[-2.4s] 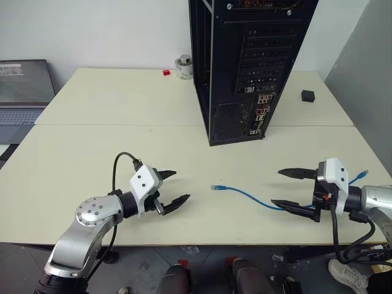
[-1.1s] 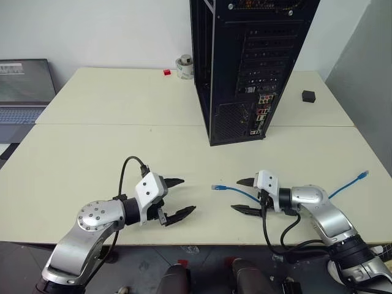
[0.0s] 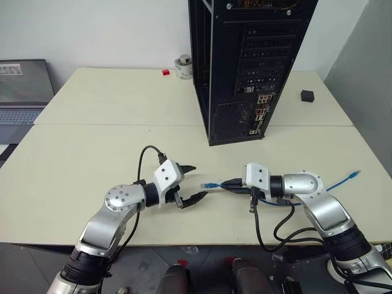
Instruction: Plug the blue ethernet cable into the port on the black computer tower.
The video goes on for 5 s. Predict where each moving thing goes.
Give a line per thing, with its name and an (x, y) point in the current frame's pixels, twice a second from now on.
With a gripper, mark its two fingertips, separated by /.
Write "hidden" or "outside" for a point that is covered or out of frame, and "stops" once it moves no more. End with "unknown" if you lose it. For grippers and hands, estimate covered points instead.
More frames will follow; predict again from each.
left gripper: (196, 168)/(208, 192) (202, 178)/(208, 191) (203, 185)/(205, 187) (203, 183)/(206, 193) (206, 188)/(207, 197) (208, 191)/(208, 196) (208, 188)/(208, 194) (210, 184)/(210, 190) (212, 182)/(211, 188) (212, 181)/(212, 188) (208, 171)/(212, 187)
right gripper: (221, 184)/(221, 187) (220, 185)/(220, 188) (220, 187)/(220, 190) (222, 187)/(222, 190) (222, 189)/(222, 193) (221, 189)/(221, 194) (219, 184)/(219, 196) (221, 179)/(216, 196) (218, 178)/(213, 193) (217, 182)/(215, 187) (221, 178)/(218, 183)

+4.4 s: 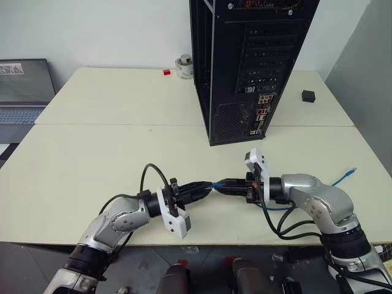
blue ethernet cable: (283, 203) (285, 203) (290, 198) (299, 183) (298, 181) (297, 181) (296, 181) (295, 180) (293, 179) (290, 179) (289, 179)
left gripper: (213, 183)/(212, 189) (209, 173)/(212, 188) (206, 160)/(216, 182) (212, 138)/(235, 159) (221, 130)/(246, 148) (220, 131)/(246, 151) (220, 133)/(246, 153) (220, 133)/(246, 154) stops
right gripper: (216, 183)/(214, 187) (220, 179)/(218, 183) (230, 165)/(228, 169) (257, 129)/(255, 132) (262, 118)/(260, 121) (263, 117)/(261, 120) (264, 115)/(262, 118) (263, 113)/(261, 117) (260, 113)/(258, 116) (257, 113)/(255, 116) (256, 113)/(254, 116)

